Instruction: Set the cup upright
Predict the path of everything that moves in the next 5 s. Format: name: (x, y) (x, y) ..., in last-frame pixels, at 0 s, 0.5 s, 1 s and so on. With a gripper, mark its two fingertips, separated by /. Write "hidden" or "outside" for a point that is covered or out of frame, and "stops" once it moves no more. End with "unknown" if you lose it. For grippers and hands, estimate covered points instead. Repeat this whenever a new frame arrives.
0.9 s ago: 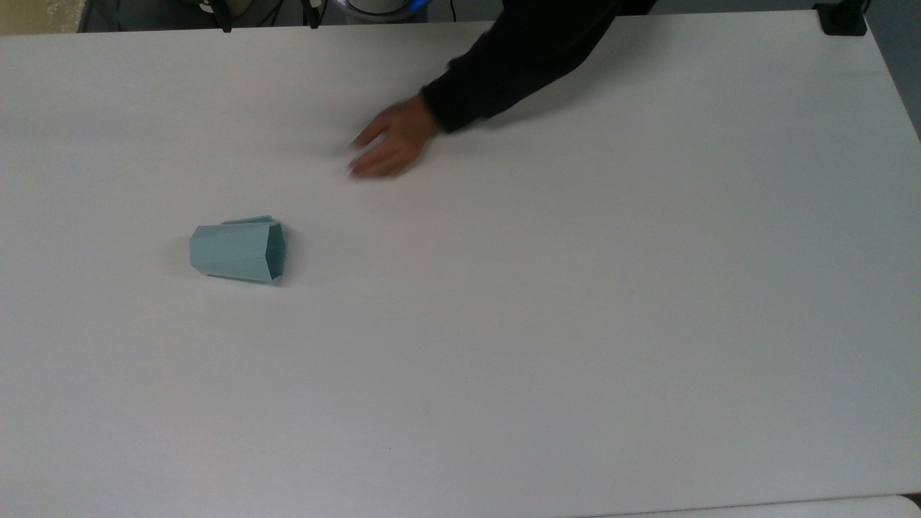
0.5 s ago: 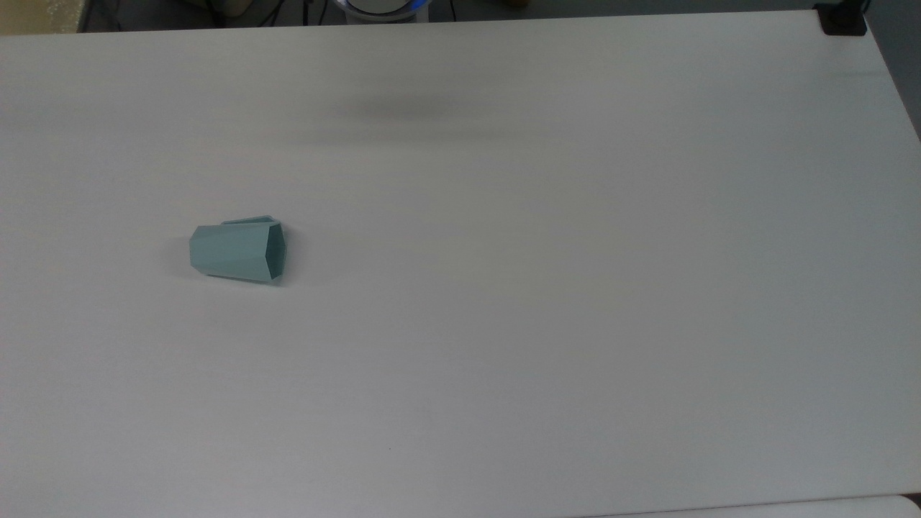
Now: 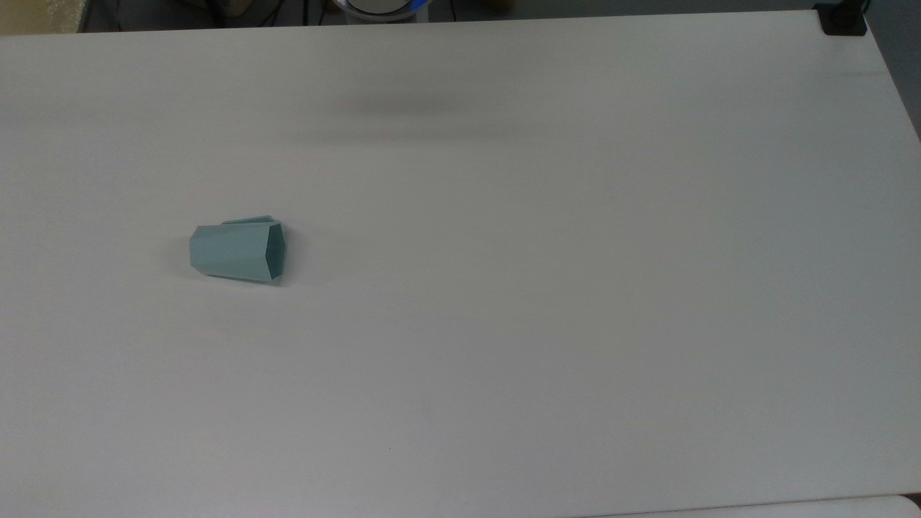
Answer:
robot gripper: outside (275, 76)/(366, 81) (234, 130)/(317, 140) (237, 182)/(308, 205) (246, 216)/(308, 243) (227, 224)/(285, 252) (220, 230)/(274, 257) (223, 236)/(271, 262) (213, 237)/(259, 263) (212, 239)/(234, 251) (222, 235)/(232, 240)

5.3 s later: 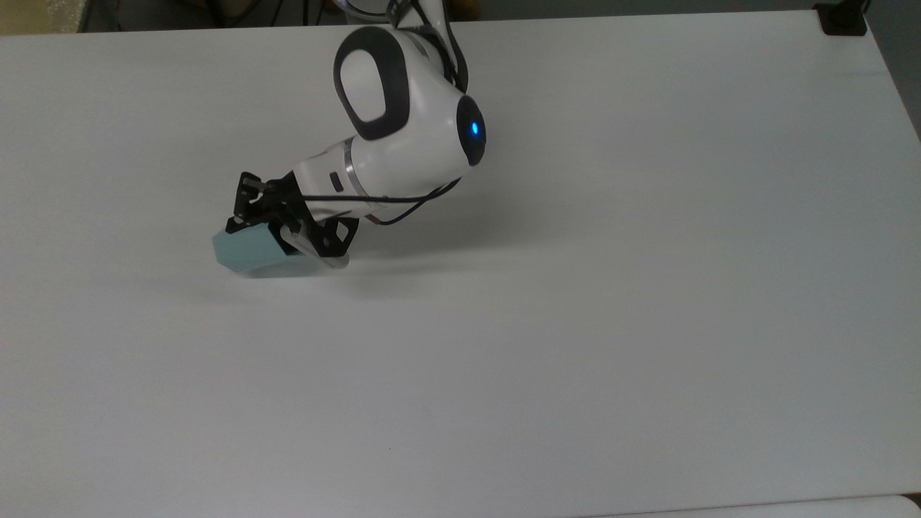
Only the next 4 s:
teal hexagonal cup: (260, 240) (333, 209) (397, 184) (412, 192) (412, 199) stops
robot gripper: (229, 230)/(237, 236) (298, 208)/(309, 211) (361, 191)/(372, 193) (380, 199)/(390, 200) (382, 205)/(394, 207) (353, 193)/(412, 206) (323, 145)/(396, 163) (267, 85)/(347, 103) (227, 26)/(312, 35)

